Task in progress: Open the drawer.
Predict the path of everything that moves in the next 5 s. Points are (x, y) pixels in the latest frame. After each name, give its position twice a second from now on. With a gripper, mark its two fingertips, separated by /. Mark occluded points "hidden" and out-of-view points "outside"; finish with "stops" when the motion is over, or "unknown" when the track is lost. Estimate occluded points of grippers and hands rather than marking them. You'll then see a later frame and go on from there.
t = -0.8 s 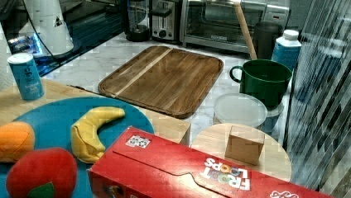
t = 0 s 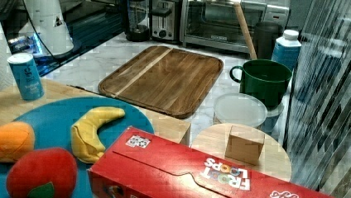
wooden drawer with black handle: (90, 136) (90, 136) (90, 136) (90, 136) (90, 136) (90, 136) (90, 136) (90, 136) (90, 136) (93, 132) (98, 126)
black robot gripper: outside (157, 20)/(180, 13) (133, 40)/(157, 31) (113, 60)/(138, 48) (107, 77)/(133, 63) (109, 90)/(135, 75) (116, 99)/(140, 85) (120, 108)/(143, 94) (115, 113)/(137, 99) (119, 110)/(142, 97) (127, 105)/(151, 94)

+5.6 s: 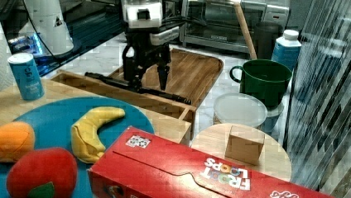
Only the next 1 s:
wooden drawer with black handle: (104, 119) (117, 107) (129, 95)
black robot gripper: (137, 99)/(163, 90) (147, 89)/(169, 81) (157, 79)/(176, 72)

